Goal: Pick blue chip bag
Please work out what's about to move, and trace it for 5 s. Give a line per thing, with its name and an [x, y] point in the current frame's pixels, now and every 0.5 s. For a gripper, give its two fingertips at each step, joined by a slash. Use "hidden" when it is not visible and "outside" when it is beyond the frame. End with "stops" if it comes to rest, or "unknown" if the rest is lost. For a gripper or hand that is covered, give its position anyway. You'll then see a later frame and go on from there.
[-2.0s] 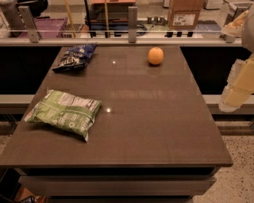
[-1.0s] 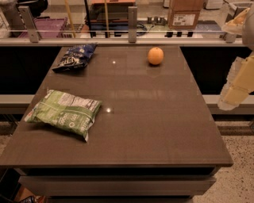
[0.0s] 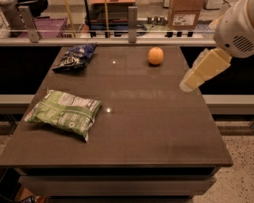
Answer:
robot gripper with yellow fingers: [185, 88]/[188, 76] [173, 82]/[176, 72] [160, 77]/[164, 67] [149, 71]/[153, 61] [136, 59]/[140, 51] [125, 51]/[130, 43] [115, 47]/[120, 40] [106, 47]/[111, 39] [97, 49]/[102, 40] [88, 51]/[94, 42] [80, 54]/[86, 44]

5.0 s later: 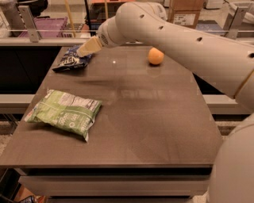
blue chip bag: [75, 57] [75, 57] [75, 57] [75, 57] [75, 57] [74, 58] [71, 58] [64, 58] [62, 57] [63, 56] [63, 55]
robot gripper with yellow fingers: [80, 54]/[86, 44] [78, 56]/[84, 46] [76, 59]/[82, 48] [75, 63]/[81, 51] [73, 67]/[79, 54] [71, 70]/[76, 56] [65, 72]/[71, 57] [63, 69]/[67, 59] [63, 67]/[66, 60] [64, 65]/[65, 61] [65, 64]/[66, 60]

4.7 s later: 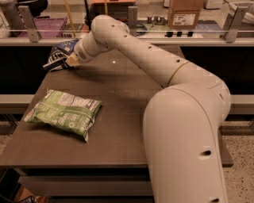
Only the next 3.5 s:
blue chip bag: [63, 55] [64, 55] [65, 52] [66, 47] [65, 42] [65, 37] [66, 31] [67, 27]
robot gripper with yellow fingers: [64, 65]/[65, 61] [65, 63]/[67, 60] [67, 59]/[68, 56] [67, 54]/[68, 51] [67, 49]/[68, 46] [67, 42]/[69, 40] [68, 36]/[69, 33] [69, 32]/[70, 29]

